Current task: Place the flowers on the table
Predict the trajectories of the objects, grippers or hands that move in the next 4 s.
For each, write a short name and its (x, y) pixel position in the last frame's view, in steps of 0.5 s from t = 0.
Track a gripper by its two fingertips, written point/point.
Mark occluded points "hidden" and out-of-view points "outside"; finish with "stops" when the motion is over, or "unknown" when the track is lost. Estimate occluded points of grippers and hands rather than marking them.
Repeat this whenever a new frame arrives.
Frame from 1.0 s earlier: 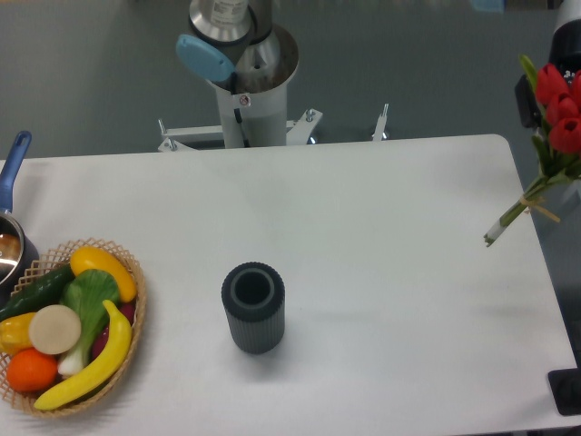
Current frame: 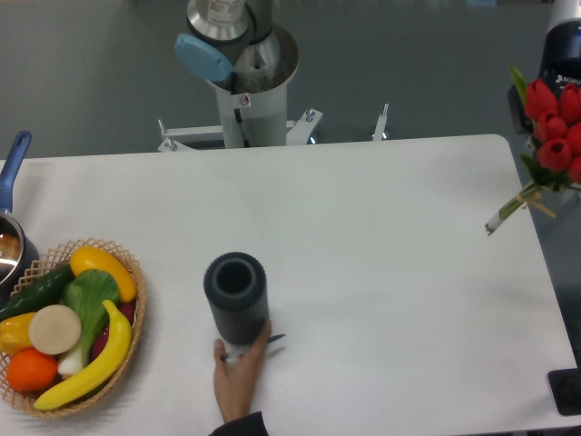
red tulip bouquet: (548, 152) (532, 179) (492, 215) (451, 249) (417, 275) (391, 296) (379, 300) stops
dark gray ribbed vase: (237, 297) (221, 290) stops
gripper: (575, 174)/(538, 167) (548, 187)/(513, 184) (506, 216)/(475, 213) (469, 245)/(441, 239) (435, 274)/(410, 265) (411, 295)/(388, 284) (427, 292)/(380, 271) (514, 219)/(455, 210) (536, 170)/(478, 156)

